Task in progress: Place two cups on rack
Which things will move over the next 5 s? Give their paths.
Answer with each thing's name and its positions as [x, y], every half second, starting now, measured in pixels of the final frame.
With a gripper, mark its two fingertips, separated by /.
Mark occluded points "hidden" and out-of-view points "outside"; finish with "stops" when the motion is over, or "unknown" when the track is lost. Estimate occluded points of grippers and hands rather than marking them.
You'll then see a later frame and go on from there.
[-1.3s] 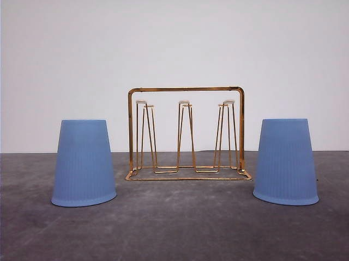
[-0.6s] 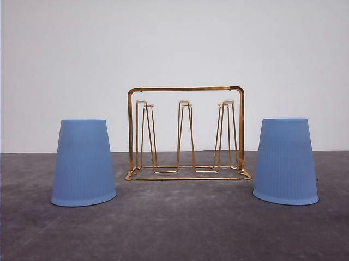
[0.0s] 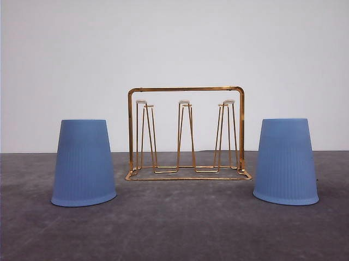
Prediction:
blue ribbed cup: [84, 164] [84, 164] [84, 164] [84, 164] [84, 163] [100, 111] [125, 69] [137, 123] [135, 129] stops
robot's left gripper: outside outside/[16, 62] [22, 70]/[49, 56] [77, 117]/[109, 105] [91, 141]/[107, 136] [111, 76]/[125, 69] [128, 47]/[141, 42] [133, 107]/[156, 102] [128, 77]/[151, 70] [34, 56]/[61, 51] [1, 85]/[33, 77]
robot's right gripper: [342, 23]/[342, 23] [327, 59]/[348, 64] [318, 58]/outside [318, 58]/outside [318, 59]/outside [318, 58]/outside [318, 59]/outside [318, 59]/outside [281, 74]/[318, 89] [249, 123]/[284, 131] [259, 146]/[275, 149]

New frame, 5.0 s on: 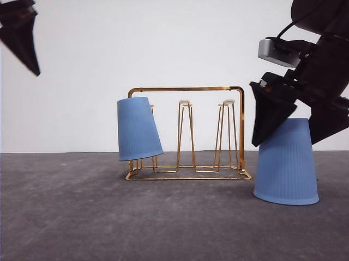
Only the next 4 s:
blue ribbed cup: [286, 163] [266, 78] [245, 61] [232, 113] [231, 129] stops
robot's left gripper: [6, 81]/[37, 74] outside/[29, 72] outside/[31, 70] outside/[32, 68] outside/[32, 68] outside/[27, 69] [8, 74]/[10, 74] [7, 75]/[9, 75] outside/[1, 63]
robot's right gripper: [256, 146]/[280, 151] [245, 74]/[260, 79] [224, 36]/[237, 42] [209, 104]/[229, 109] [222, 71]/[252, 80] [304, 63]/[345, 70] outside [348, 77]/[348, 78] [348, 77]/[348, 77]

